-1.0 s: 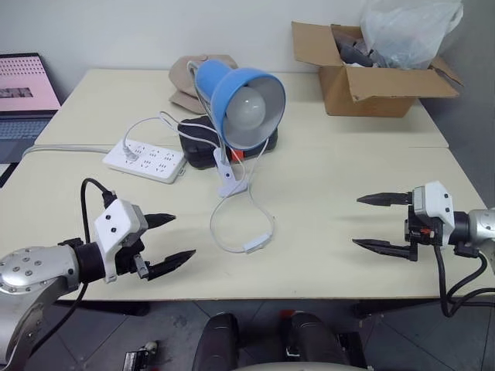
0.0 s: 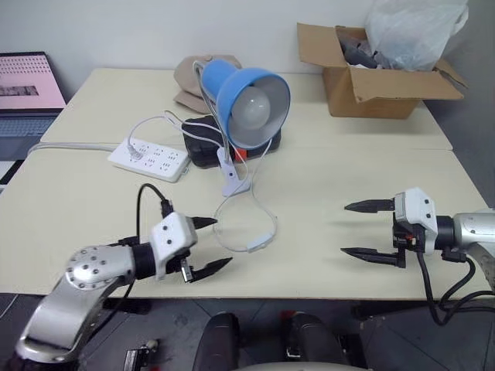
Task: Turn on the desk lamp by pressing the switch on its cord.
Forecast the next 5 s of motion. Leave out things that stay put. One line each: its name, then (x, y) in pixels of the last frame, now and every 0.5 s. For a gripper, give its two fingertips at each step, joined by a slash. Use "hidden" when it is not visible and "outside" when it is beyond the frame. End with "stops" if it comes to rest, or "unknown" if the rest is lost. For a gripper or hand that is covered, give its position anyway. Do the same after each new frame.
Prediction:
white inline cord switch: (259, 242) (259, 242) (259, 242) (259, 240) (267, 226) (269, 227) (270, 228) (268, 230) (270, 224) (273, 212) (276, 211)
left gripper: (218, 221)/(233, 257) (241, 226)/(254, 260) (246, 230)/(258, 255) (254, 239)/(258, 247) (261, 224)/(265, 234) (265, 225)/(269, 235) (265, 225)/(269, 235) (263, 226)/(267, 237) (265, 222)/(269, 232) (266, 210)/(271, 220) (257, 204)/(265, 220)
right gripper: (344, 208)/(340, 249) (340, 214)/(336, 256) (340, 214)/(335, 257) (339, 209)/(333, 251) (286, 205)/(281, 244) (271, 211)/(268, 244) (271, 218)/(270, 234) (270, 223)/(271, 236) (274, 215)/(274, 235) (293, 196)/(291, 236) (313, 194)/(305, 230)

